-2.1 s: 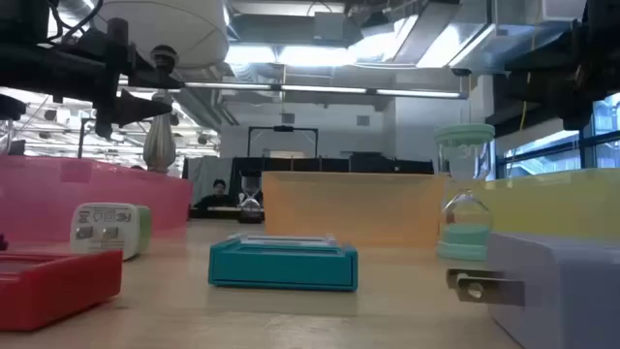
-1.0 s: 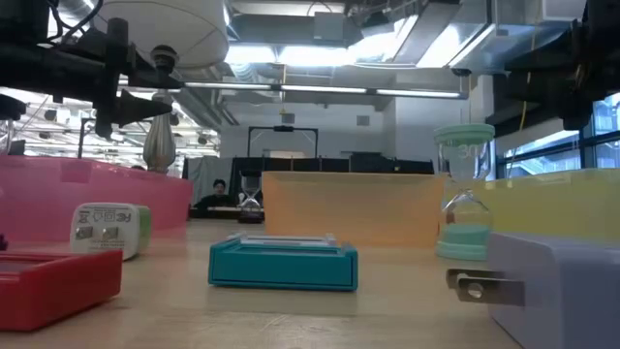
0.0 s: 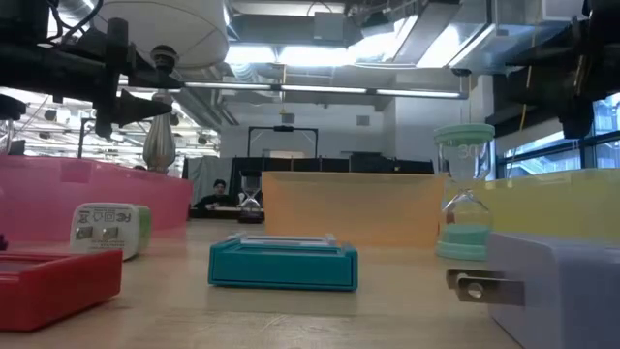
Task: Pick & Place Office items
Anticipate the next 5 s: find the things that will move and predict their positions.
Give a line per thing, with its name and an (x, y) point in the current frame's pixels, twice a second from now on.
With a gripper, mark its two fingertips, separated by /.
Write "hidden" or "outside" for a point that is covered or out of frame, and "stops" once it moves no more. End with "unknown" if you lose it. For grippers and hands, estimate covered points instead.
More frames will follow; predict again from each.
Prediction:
robot's left gripper: (173, 109)/(181, 87) (171, 109)/(180, 88) (171, 105)/(180, 81) (155, 111)/(169, 91) (148, 113)/(164, 93) (149, 113)/(164, 93) (149, 113)/(165, 93) (148, 113)/(164, 93) (148, 112)/(164, 94) (142, 117)/(160, 101) (139, 117)/(158, 101)
robot's right gripper: (507, 61)/(505, 95) (506, 62)/(506, 101) (504, 73)/(509, 108) (511, 57)/(525, 83) (513, 29)/(529, 51) outside/(481, 21) (463, 51)/(483, 65) (464, 144)/(490, 156) (461, 177)/(495, 181) (475, 186)/(514, 184) (485, 213)/(525, 209)

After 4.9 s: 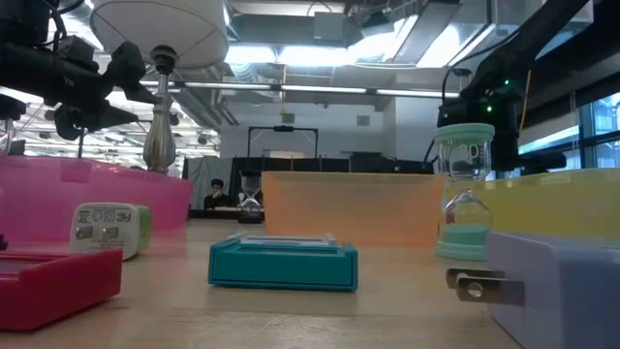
pale pink box: hidden hidden hidden hidden (481, 139) (505, 156) hidden hidden hidden hidden hidden
robot's right gripper: (484, 211)/(524, 207) (489, 222)/(526, 217) (500, 227)/(522, 223) (495, 219)/(511, 218) (462, 158)/(477, 163) (507, 156)/(523, 162) (515, 207)/(527, 207) (512, 232)/(526, 231) (489, 200)/(514, 203) (456, 134)/(466, 136) (452, 163)/(471, 161)

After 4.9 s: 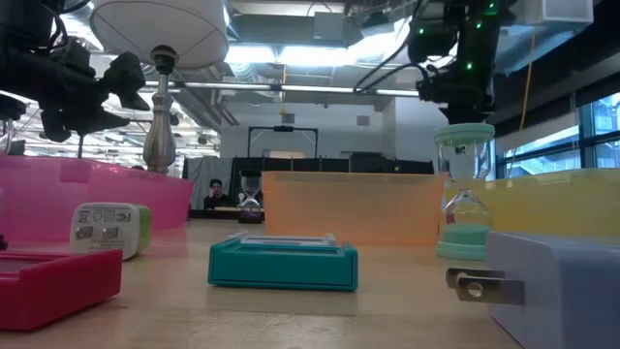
robot's right gripper: (456, 155)/(464, 153) (436, 185)/(467, 181) (430, 196)/(457, 192) (432, 201)/(458, 203) (430, 203)/(453, 203) (430, 203)/(455, 203) (432, 215)/(458, 216) (433, 215)/(458, 216) (444, 223)/(467, 222) (445, 227)/(467, 227) (453, 205)/(475, 206)

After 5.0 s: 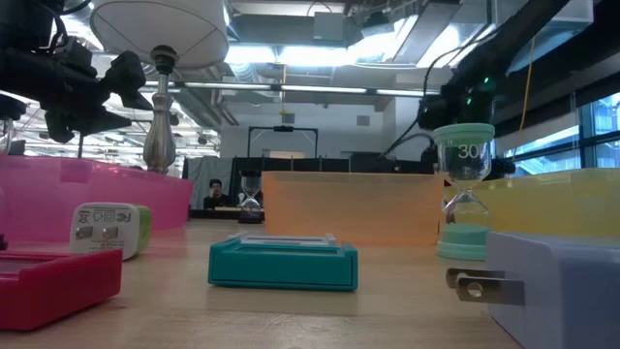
robot's left gripper: (132, 122)/(153, 108) (134, 122)/(154, 108) (134, 122)/(154, 108) (134, 122)/(154, 108) (134, 122)/(154, 108) (126, 119)/(147, 105) (127, 115)/(147, 98) (136, 111)/(154, 92) stops
robot's right gripper: (453, 205)/(475, 206) (458, 126)/(484, 141) (522, 190)/(562, 198) (509, 216)/(551, 227) (505, 215)/(554, 228) (512, 180)/(556, 187) (441, 113)/(474, 125) (419, 145)/(453, 155) (412, 178)/(446, 186) (417, 184)/(444, 188) (421, 184)/(439, 187)

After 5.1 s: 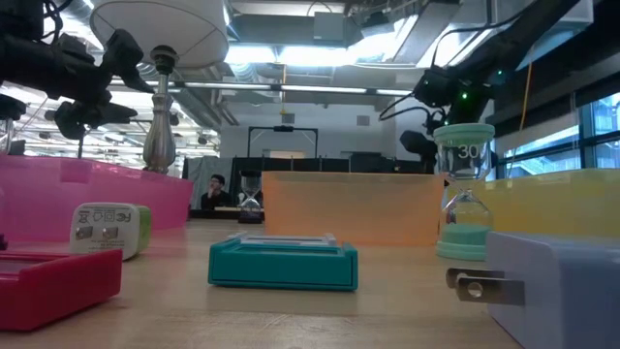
hourglass with red sand: (441, 197) (391, 121) (365, 119) (348, 164) (343, 180) (351, 189) (356, 194) hidden hidden hidden hidden
robot's left gripper: (138, 112)/(155, 92) (138, 112)/(155, 91) (138, 112)/(155, 92) (138, 112)/(155, 92) (138, 112)/(155, 92) (137, 112)/(154, 92) (135, 112)/(153, 94) (151, 102)/(167, 85) (178, 80)/(194, 73) (218, 101)/(239, 97) (232, 137)/(258, 133)
robot's right gripper: (421, 181)/(440, 184) (386, 100)/(401, 111) (362, 97)/(376, 112) (338, 146)/(354, 158) (335, 157)/(349, 166) (347, 169)/(361, 175) (347, 169)/(363, 176) (348, 150)/(369, 161) (357, 118)/(377, 131) (359, 119)/(378, 131) (364, 125)/(383, 135)

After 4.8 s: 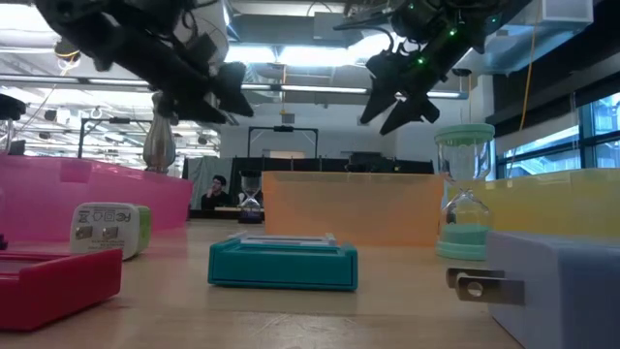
robot's left gripper: (227, 122)/(253, 116) (246, 147)/(273, 143) (253, 159)/(281, 155) (250, 172)/(278, 164) (250, 173)/(278, 164) (248, 173)/(277, 162) (249, 180)/(277, 164) (254, 172)/(280, 155) (255, 172)/(282, 162) (249, 176)/(276, 170) (250, 177)/(277, 171)
robot's right gripper: (362, 123)/(381, 134) (365, 126)/(383, 136) (366, 127)/(384, 137) (366, 127)/(385, 137) (366, 127)/(385, 137) (365, 125)/(382, 138) (363, 122)/(380, 138) (367, 126)/(384, 141) stops

